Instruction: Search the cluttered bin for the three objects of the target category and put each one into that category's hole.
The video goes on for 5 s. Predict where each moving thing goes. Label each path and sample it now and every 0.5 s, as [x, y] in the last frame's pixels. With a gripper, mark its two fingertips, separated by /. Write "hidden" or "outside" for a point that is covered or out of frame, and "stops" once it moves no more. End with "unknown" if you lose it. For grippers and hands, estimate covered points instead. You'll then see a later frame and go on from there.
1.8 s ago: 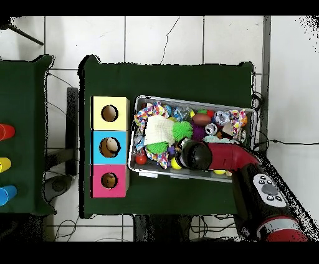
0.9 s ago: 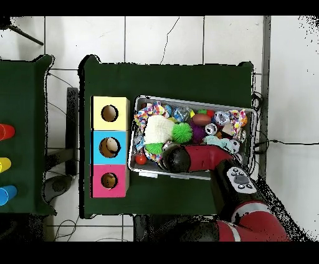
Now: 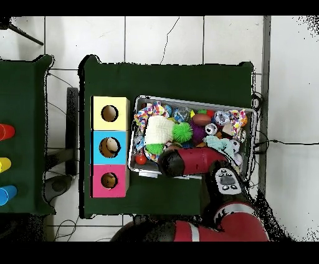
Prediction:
small brown plush toy: [175, 148] [183, 138] [194, 132] [199, 132] [196, 135] [177, 145] [151, 158] [132, 176] [127, 187] [120, 189] [117, 189]
gripper: [177, 146]/[178, 147] [186, 139]/[187, 139] [195, 133]/[196, 134] [199, 134]/[200, 134] [198, 136]/[199, 137] [175, 147]/[175, 148] [146, 162]/[147, 163] [133, 177]/[134, 178] [128, 187]/[129, 188] [119, 190]/[119, 191] [117, 190]/[118, 190]

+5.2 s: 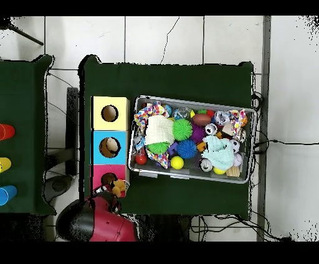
small brown plush toy: [117, 188] [118, 187] [117, 187] [118, 187] [118, 186] [117, 183] [113, 179] stops
gripper: [118, 189]/[118, 190] [117, 188]/[118, 188] [117, 188]/[117, 188] [117, 188]/[118, 188] [117, 187]/[117, 188] [116, 186]/[117, 186] [113, 179]/[113, 180] [108, 178]/[108, 178] [109, 178]/[109, 178] [108, 176]/[110, 180] [109, 176]/[113, 185]

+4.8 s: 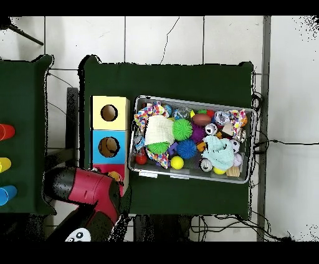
gripper: [109, 176]/[113, 185] [108, 176]/[112, 185] [110, 171]/[114, 180] [103, 161]/[107, 171] [99, 156]/[104, 167] [102, 154]/[105, 161] [110, 160]/[110, 160] [115, 164]/[115, 164] [122, 167]/[122, 167] [125, 177]/[125, 177] [119, 187]/[119, 187]

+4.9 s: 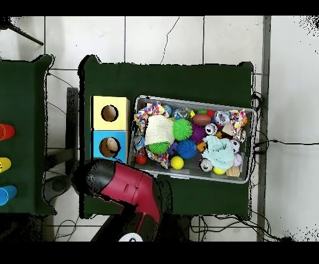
gripper: [120, 186]/[120, 186] [119, 183]/[119, 183] [114, 168]/[114, 168] [102, 170]/[102, 170] [103, 174]/[103, 174] [99, 180]/[99, 180] [95, 189]/[95, 189] [99, 188]/[99, 188] [105, 178]/[105, 178] [109, 170]/[109, 170] [113, 167]/[113, 167]

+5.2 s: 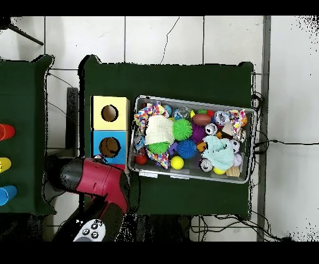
gripper: [113, 167]/[113, 167] [113, 169]/[113, 169] [114, 174]/[114, 174] [115, 174]/[115, 174] [116, 173]/[116, 173] [118, 170]/[118, 170] [117, 153]/[117, 153] [122, 150]/[122, 150] [126, 159]/[126, 159] [132, 172]/[132, 172] [132, 183]/[132, 183]

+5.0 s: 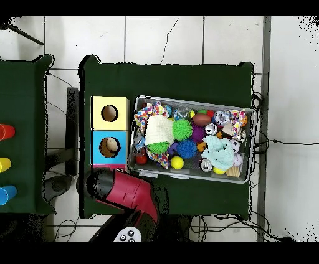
gripper: [131, 183]/[131, 183] [124, 187]/[124, 187] [116, 186]/[116, 186] [113, 182]/[113, 182] [122, 177]/[122, 177] [121, 174]/[121, 174] [116, 179]/[116, 179] [114, 190]/[114, 190] [114, 184]/[114, 184] [114, 171]/[114, 171] [107, 158]/[107, 158]

